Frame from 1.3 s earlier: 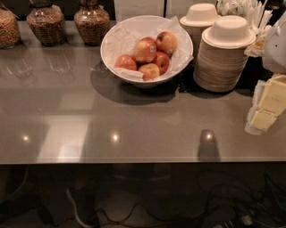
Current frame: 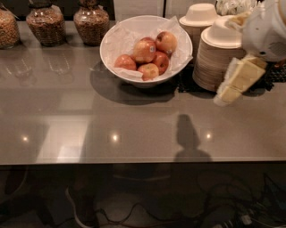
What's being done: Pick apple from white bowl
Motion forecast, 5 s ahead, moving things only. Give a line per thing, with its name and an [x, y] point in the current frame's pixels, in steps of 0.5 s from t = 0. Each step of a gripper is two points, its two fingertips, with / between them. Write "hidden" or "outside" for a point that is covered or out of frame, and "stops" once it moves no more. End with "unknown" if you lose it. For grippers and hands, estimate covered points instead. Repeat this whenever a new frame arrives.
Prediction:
robot gripper with yellow fingers: [219, 102]/[227, 24] [197, 87]/[204, 15] [176, 72]/[182, 6] [162, 62]/[167, 0] [162, 64]/[166, 0] [160, 65]/[164, 3] [157, 67]/[162, 8] [151, 67]/[156, 19] [147, 69]/[150, 26] [143, 70]/[146, 31] [141, 70]/[143, 37]

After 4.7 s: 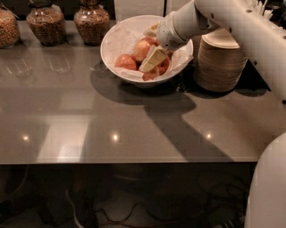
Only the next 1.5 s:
robot gripper with yellow fingers: [142, 70]/[145, 33] [141, 68]/[143, 38] [141, 64]/[143, 38] [141, 63]/[144, 37]

